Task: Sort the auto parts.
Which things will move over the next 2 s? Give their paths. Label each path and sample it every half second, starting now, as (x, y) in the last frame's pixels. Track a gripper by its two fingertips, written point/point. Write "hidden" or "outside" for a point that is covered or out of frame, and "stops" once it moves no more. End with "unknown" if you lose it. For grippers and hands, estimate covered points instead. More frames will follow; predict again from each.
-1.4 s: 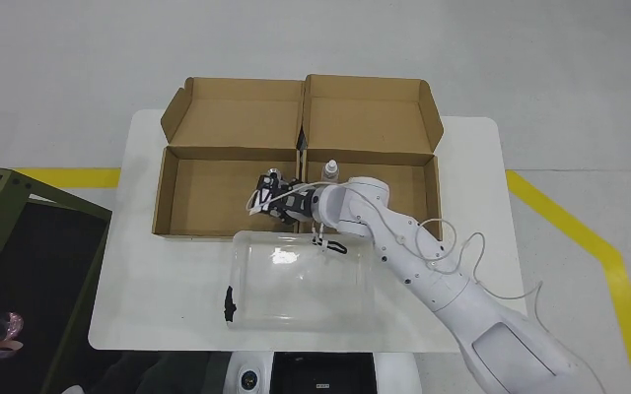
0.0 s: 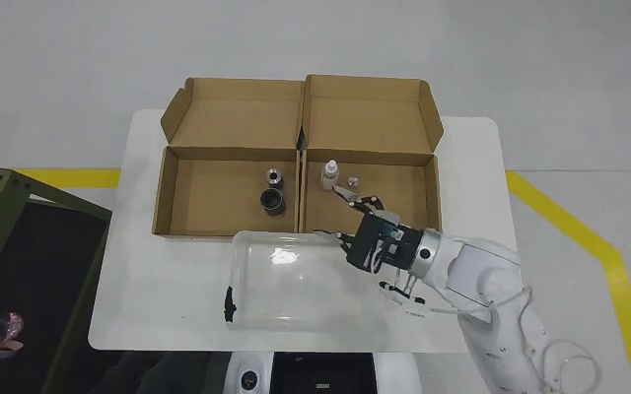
robot's right gripper: (314, 233)/(335, 186) (372, 232)/(409, 185) (411, 241)/(458, 202) (423, 251)/(481, 209) (425, 251)/(485, 209)

